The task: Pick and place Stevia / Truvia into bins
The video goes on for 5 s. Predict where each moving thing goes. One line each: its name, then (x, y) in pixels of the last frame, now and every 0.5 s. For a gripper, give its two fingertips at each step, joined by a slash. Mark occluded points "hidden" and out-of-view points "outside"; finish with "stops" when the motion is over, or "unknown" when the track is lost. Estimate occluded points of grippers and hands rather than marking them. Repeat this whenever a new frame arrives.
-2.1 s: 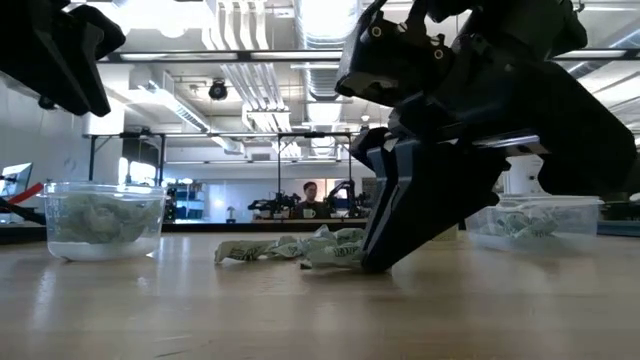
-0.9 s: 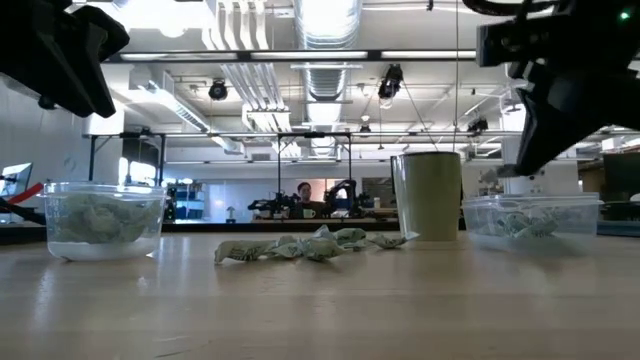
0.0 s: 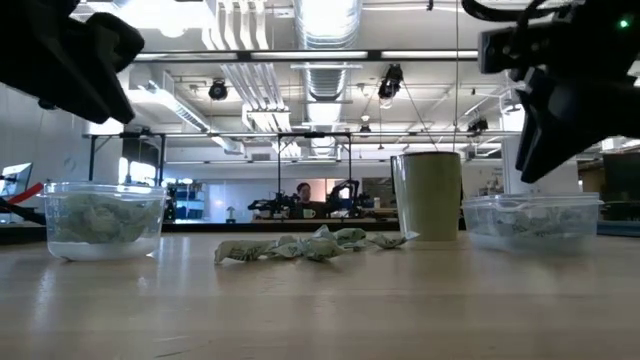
green sweetener packet: (244, 250) (244, 250) (244, 250) (244, 250) (244, 250) (244, 250) (244, 250) (260, 222) (206, 139) (121, 161) (102, 204)
robot's left gripper: (128, 116)/(110, 117) (190, 61)/(172, 61) (241, 151)/(228, 162) (264, 225)/(251, 237) (247, 243)/(234, 256) (249, 233)/(237, 246) (240, 239)/(233, 248) (253, 217)/(253, 217) (195, 133)/(195, 133) (103, 160)/(103, 160) (77, 191)/(77, 191)
robot's right gripper: (526, 181)/(521, 171) (507, 140)/(503, 135) (505, 134)/(501, 131) (504, 134)/(501, 131) (504, 134)/(500, 131) stops

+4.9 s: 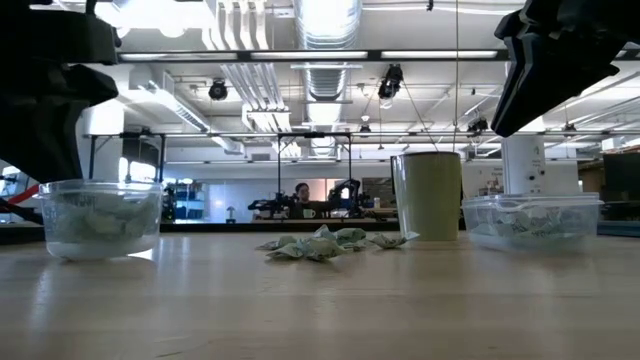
green sweetener packet: (321, 249) (321, 249) (321, 249) (321, 249) (322, 248) (323, 247) (327, 245) (346, 240) (370, 196) (407, 155) (463, 181)
robot's left gripper: (77, 192)/(77, 192) (101, 178)/(92, 183) (115, 126)/(95, 130) (147, 88)/(136, 92) (158, 81)/(152, 87) (157, 84)/(151, 89) (151, 93)/(141, 96) (152, 92)/(141, 96) (168, 69)/(160, 76) stops
robot's right gripper: (499, 134)/(497, 132) (499, 135)/(496, 132) (466, 126)/(463, 124) (385, 133)/(378, 131) (345, 226)/(335, 213) (321, 263)/(314, 247) (333, 260)/(331, 250) (336, 247)/(336, 247) (357, 177)/(357, 177) (399, 113)/(399, 113) (491, 128)/(491, 128)

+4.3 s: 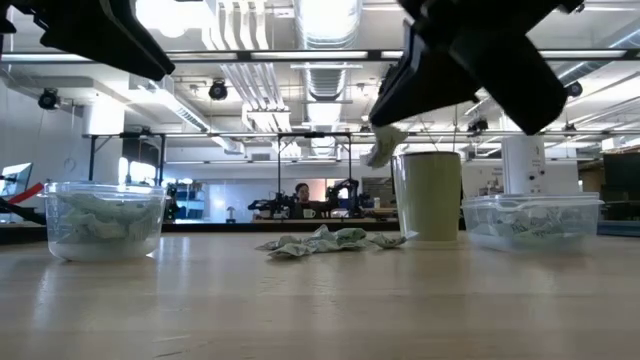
green sweetener packet: (385, 144) (440, 171) (496, 198) (540, 219) stops
green sweetener packet: (290, 251) (290, 251) (290, 251) (290, 251) (290, 251) (290, 251) (290, 251) (291, 251) (288, 248) (241, 219) (183, 182)
robot's left gripper: (170, 67)/(162, 73) (170, 67)/(162, 73) (171, 67)/(163, 72) (170, 71)/(161, 75) (232, 102)/(216, 111) (275, 194)/(261, 210) (304, 237)/(292, 254) (302, 247)/(293, 257) (292, 256)/(289, 259) (289, 210)/(289, 210) (207, 143)/(207, 143)
robot's right gripper: (372, 121)/(372, 121) (466, 122)/(466, 122) (493, 132)/(493, 132) (494, 137)/(490, 129) (463, 124)/(458, 114) (462, 124)/(458, 115) (462, 124)/(458, 116) (462, 125)/(459, 117) (463, 126)/(460, 120) (465, 130)/(462, 124) (470, 141)/(467, 135)

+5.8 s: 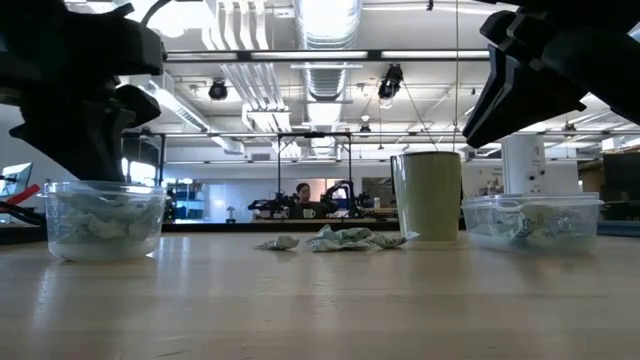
green sweetener packet: (393, 241) (393, 241) (393, 241) (393, 241) (393, 241) (393, 241) (393, 241) (393, 241) (393, 240) (395, 238) (397, 220)
robot's left gripper: (119, 194)/(119, 194) (129, 185)/(115, 189) (132, 157)/(123, 159) (120, 185)/(109, 189) (131, 168)/(120, 170) (168, 119)/(162, 121) stops
robot's right gripper: (470, 144)/(467, 138) (469, 143)/(466, 138) (469, 143)/(466, 138) (468, 142)/(465, 137) (467, 143)/(465, 137) (422, 151)/(422, 146) (380, 211)/(378, 208) (384, 231)/(382, 226) (378, 249)/(376, 241) (380, 247)/(378, 243) (376, 234)/(376, 234)

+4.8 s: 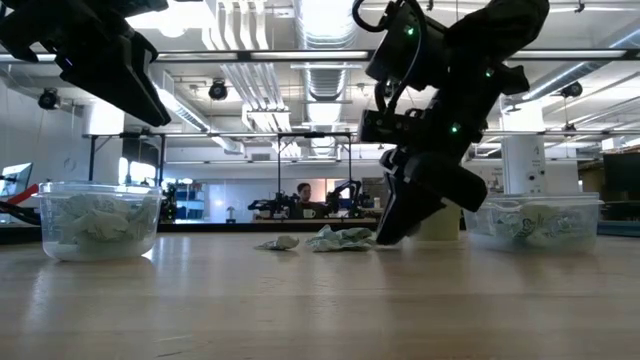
green sweetener packet: (397, 235) (398, 197) (470, 171) (509, 173) (538, 198) (540, 212) stops
robot's right gripper: (379, 243)/(379, 243) (375, 210)/(374, 210) (447, 188)/(446, 188) (507, 181)/(507, 180) (512, 191)/(510, 186) (446, 177)/(441, 171) (368, 174)/(365, 168) (360, 216)/(360, 206) (350, 220)/(351, 207) (331, 218)/(333, 205) (346, 237)/(346, 222)

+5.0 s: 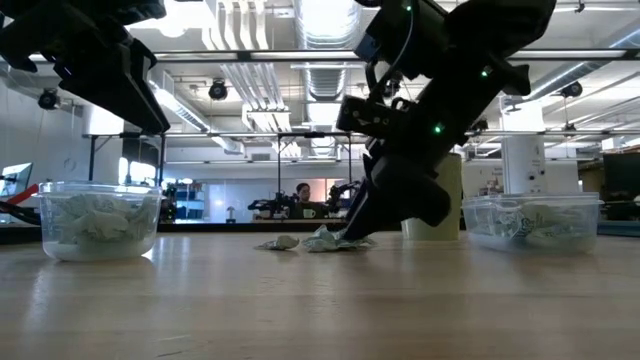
green sweetener packet: (349, 236) (344, 236) (340, 214) (342, 177) (433, 132) (512, 147) (534, 180) (536, 190) (538, 199) stops
robot's left gripper: (165, 125)/(160, 127) (165, 125)/(160, 127) (165, 125)/(160, 127) (164, 128)/(158, 130) (164, 129)/(159, 131) (165, 128)/(159, 130) (165, 128)/(159, 130) (187, 115)/(181, 116) (271, 146)/(266, 154) (291, 209)/(288, 217) (288, 235)/(285, 242)
robot's right gripper: (346, 237)/(346, 222) (353, 239)/(353, 229) (353, 233)/(353, 233) (355, 180)/(355, 180) (450, 132)/(450, 132) (534, 145)/(534, 145) (545, 160)/(545, 159) (535, 143)/(531, 141) (467, 89)/(463, 89) stops

